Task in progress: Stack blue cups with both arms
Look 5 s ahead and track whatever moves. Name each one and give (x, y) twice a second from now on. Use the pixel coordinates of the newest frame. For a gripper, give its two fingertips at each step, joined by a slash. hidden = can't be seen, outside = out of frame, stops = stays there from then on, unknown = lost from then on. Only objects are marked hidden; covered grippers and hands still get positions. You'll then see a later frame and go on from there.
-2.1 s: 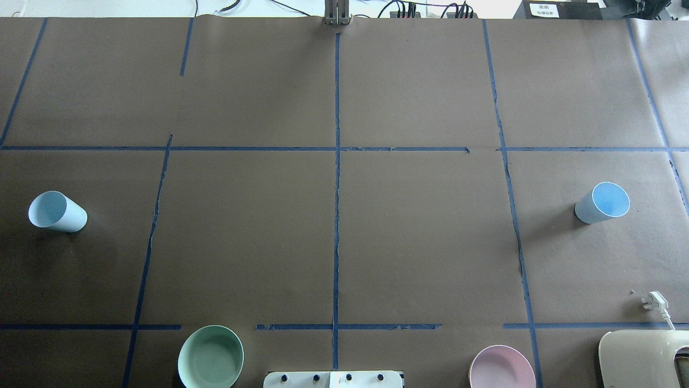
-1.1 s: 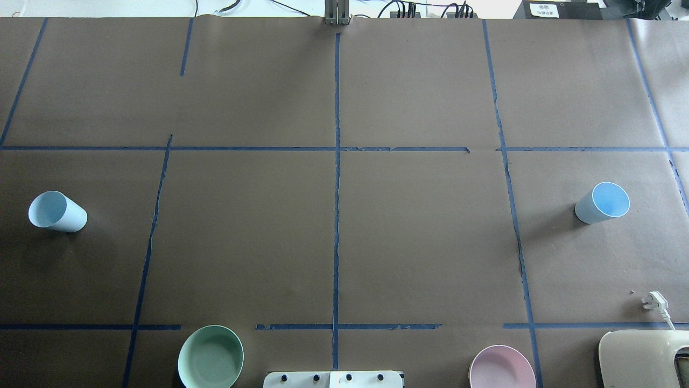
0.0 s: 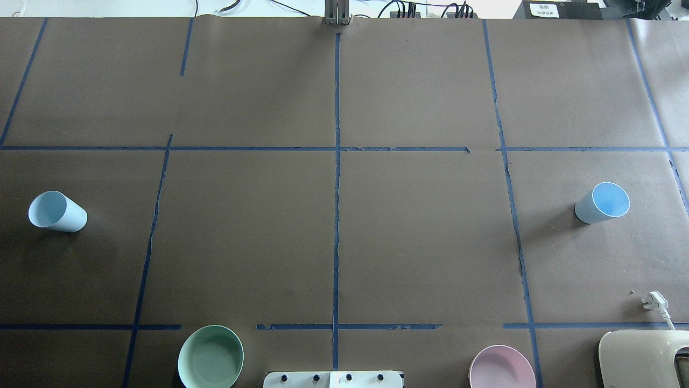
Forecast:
pale blue cup: (58, 212) (58, 212) (58, 212) (58, 212) (58, 212) (58, 212) (63, 210) (144, 171) (285, 164) (332, 180) (335, 185)
robot's left gripper: outside outside outside/(29, 186) (3, 200)/(46, 199) (6, 206)/(48, 205) (13, 210)/(51, 210) (42, 218)/(52, 217) (126, 178)/(127, 178) (272, 168)/(274, 168) (320, 184)/(321, 184) (322, 190)/(323, 190)
robot's right gripper: outside outside outside (686, 148)/outside (681, 151)/outside (677, 152)/outside (676, 151)/outside (676, 151)/outside (674, 148)/outside (672, 144)/outside (669, 139)/outside

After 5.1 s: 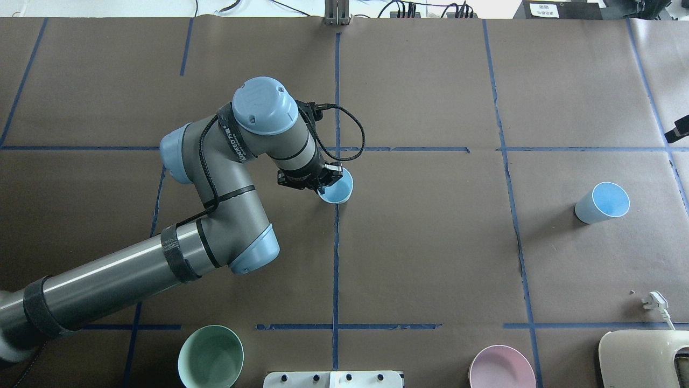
blue cup: (602, 203) (602, 203) (602, 203) (602, 203) (602, 203) (602, 203) (590, 199) (525, 184) (412, 160) (347, 151) (338, 156)
robot's left gripper: (321, 190)/(322, 190) (316, 191)/(323, 191) (300, 179)/(337, 174) (287, 172)/(328, 166) (284, 173)/(325, 166) (279, 172)/(320, 166) (270, 174)/(311, 168) (243, 151)/(285, 144) (203, 148)/(245, 144) (198, 152)/(240, 148) (199, 152)/(240, 148)
robot's right gripper: (668, 139)/outside (661, 142)/outside (631, 164)/(667, 163) (616, 197)/(654, 195) (610, 207)/(648, 205) (605, 211)/(639, 209) (605, 207)/(609, 207) (547, 172)/(548, 172) (415, 156)/(416, 156) (358, 163)/(359, 164) (353, 166)/(355, 167)

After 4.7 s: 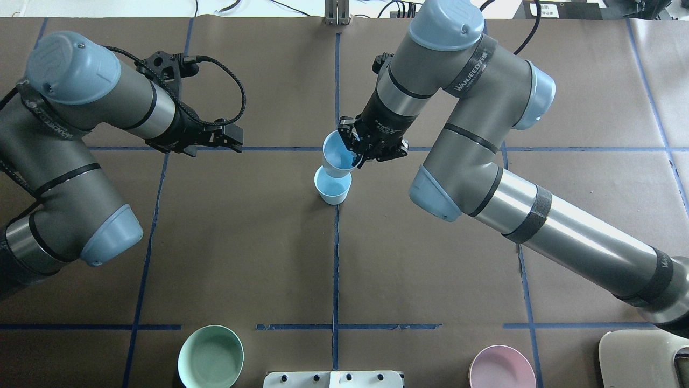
blue cup: (340, 154) (337, 157) (335, 166) (333, 175) stops
robot's left gripper: (198, 152)/(240, 148) (199, 152)/(240, 148) (199, 153)/(241, 149) (199, 152)/(241, 148) (195, 149)/(236, 146) (99, 119)/(139, 124) outside outside outside outside outside
robot's right gripper: (355, 164)/(357, 164) (352, 167)/(354, 167) (351, 170)/(353, 171) (348, 173)/(354, 175) (351, 163)/(376, 172) (459, 126)/(498, 137) (606, 125)/(645, 127) (684, 147)/outside (687, 143)/outside stops

